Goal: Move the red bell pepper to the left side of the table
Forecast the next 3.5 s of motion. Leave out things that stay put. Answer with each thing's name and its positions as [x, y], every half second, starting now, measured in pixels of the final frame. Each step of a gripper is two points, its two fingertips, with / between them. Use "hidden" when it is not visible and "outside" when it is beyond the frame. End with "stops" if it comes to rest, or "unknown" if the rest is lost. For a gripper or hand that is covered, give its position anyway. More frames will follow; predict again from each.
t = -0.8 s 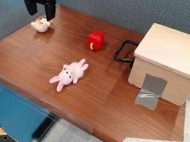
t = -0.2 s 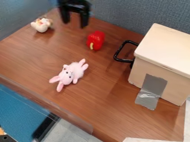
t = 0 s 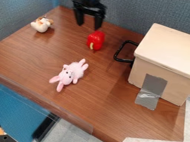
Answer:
red bell pepper: [96, 40] [96, 40] [96, 41] [95, 42] [74, 35] [42, 40] [27, 46] [26, 49]
black robot gripper: [80, 25]/[97, 30] [92, 31]/[108, 37] [88, 34]/[104, 40] [86, 39]/[101, 44] [65, 32]/[81, 38] [31, 37]/[48, 42] [15, 44]/[31, 49] [13, 44]/[30, 50]

